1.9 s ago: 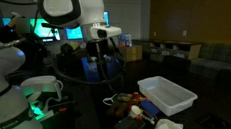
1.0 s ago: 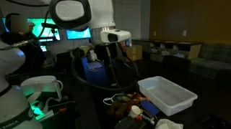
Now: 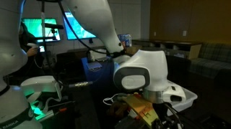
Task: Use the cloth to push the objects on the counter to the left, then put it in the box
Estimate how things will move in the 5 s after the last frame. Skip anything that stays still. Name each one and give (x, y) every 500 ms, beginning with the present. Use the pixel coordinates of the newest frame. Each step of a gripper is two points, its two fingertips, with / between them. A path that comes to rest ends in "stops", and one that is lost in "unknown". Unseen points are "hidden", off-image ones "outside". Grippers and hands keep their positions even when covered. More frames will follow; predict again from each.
red and yellow plush toy: (136, 98) hidden hidden (136, 98) (136, 98) hidden hidden hidden hidden hidden (134, 90)
white marker with orange cap: hidden hidden hidden (147, 119) (147, 119) hidden hidden hidden hidden hidden (137, 107)
dark grey eraser: (126, 123) (126, 123) (126, 123) (126, 123) (126, 123) (125, 123) (123, 122) (121, 122) hidden hidden hidden
gripper: outside/(152, 122) outside outside outside outside outside outside outside outside (127, 126)/(126, 125) (121, 113)/(120, 112)

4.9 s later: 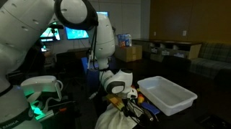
white cloth: (115, 119) (110, 110) (105, 101) (105, 101) (108, 108) (112, 120) (115, 128) (136, 128) (146, 126) (154, 122) (156, 120)
red and yellow plush toy: (134, 90) (131, 89) (129, 89) (129, 89) (129, 89) hidden hidden hidden hidden hidden hidden
white marker with orange cap: (137, 107) (136, 105) (134, 102) (134, 102) (134, 102) hidden hidden (116, 93) stops
gripper: (122, 114)/(121, 114) (114, 103)/(113, 103) (109, 97)/(108, 96) (109, 96)/(109, 96) (115, 105)/(114, 105) (125, 122)/(124, 121) outside outside outside (168, 126)/(166, 126) (159, 115)/(158, 114)

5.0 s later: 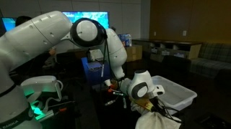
white cloth: (156, 120) (152, 123) (147, 127) (144, 128) (130, 124) (110, 116) (108, 108) (106, 101) (108, 95) (110, 93) (110, 95)
gripper: (159, 115)/(158, 114) (150, 107)/(149, 106) (162, 120)/(161, 120) outside outside (99, 118)/(99, 118) (101, 98)/(101, 97) (107, 94)/(107, 93) (116, 89)/(116, 88) (120, 85)/(120, 84) (115, 84)/(115, 83)

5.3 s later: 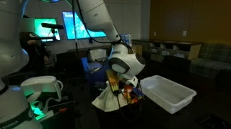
white cloth: (110, 99) (117, 108) (125, 118) (134, 120) (132, 117) (127, 112) (124, 108) (121, 104) (119, 100) (117, 97) (117, 96)
white paper cup: (109, 84) (109, 84) (109, 84) (109, 84) (109, 84) (109, 84) (109, 84) (108, 83) (106, 83) (105, 83) (105, 82)
flat blue object: (138, 92) hidden hidden hidden hidden hidden hidden hidden hidden (135, 87) (135, 87)
small yellow block: (132, 101) hidden hidden hidden hidden hidden hidden hidden hidden (139, 95) (139, 95)
gripper: (112, 90)/(111, 89) (126, 108)/(125, 107) (147, 120)/(146, 119) (161, 128)/(161, 127) (157, 121)/(157, 120) (145, 110)/(145, 109) (140, 105)/(140, 104) (136, 100)/(136, 99) (131, 96)/(131, 95) (128, 92)/(128, 92) (128, 91)/(128, 91)

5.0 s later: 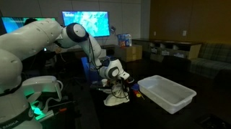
white cloth: (117, 96) (119, 98) (122, 100) (125, 104) (131, 112) (137, 114) (143, 115) (143, 114) (139, 109) (132, 102) (125, 97)
small yellow block: (139, 95) (141, 96) (144, 98) (145, 98) hidden hidden hidden hidden hidden hidden (137, 89)
gripper: (128, 91)/(128, 91) (137, 97)/(137, 96) (141, 101)/(141, 101) (144, 108)/(144, 107) (152, 120)/(152, 119) (161, 126)/(161, 125) (167, 120)/(167, 119) (163, 113)/(163, 112) (154, 105)/(154, 104) (142, 96)/(142, 96) (134, 91)/(133, 90)

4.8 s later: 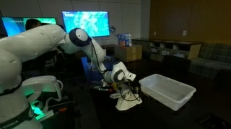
white cloth: (127, 99) (123, 95) (123, 94) (124, 93) (125, 93) (132, 93) (141, 89) (147, 89) (148, 95) (143, 105) (141, 110)
gripper: (137, 93)/(136, 92) (130, 89)/(130, 88) (131, 86)/(130, 85) (131, 81)/(131, 80) (130, 79)/(129, 78) (134, 78)/(133, 78) (143, 71)/(142, 70) (151, 69)/(150, 69) (149, 80)/(148, 79) (138, 97)/(138, 97) (139, 103)/(139, 103)

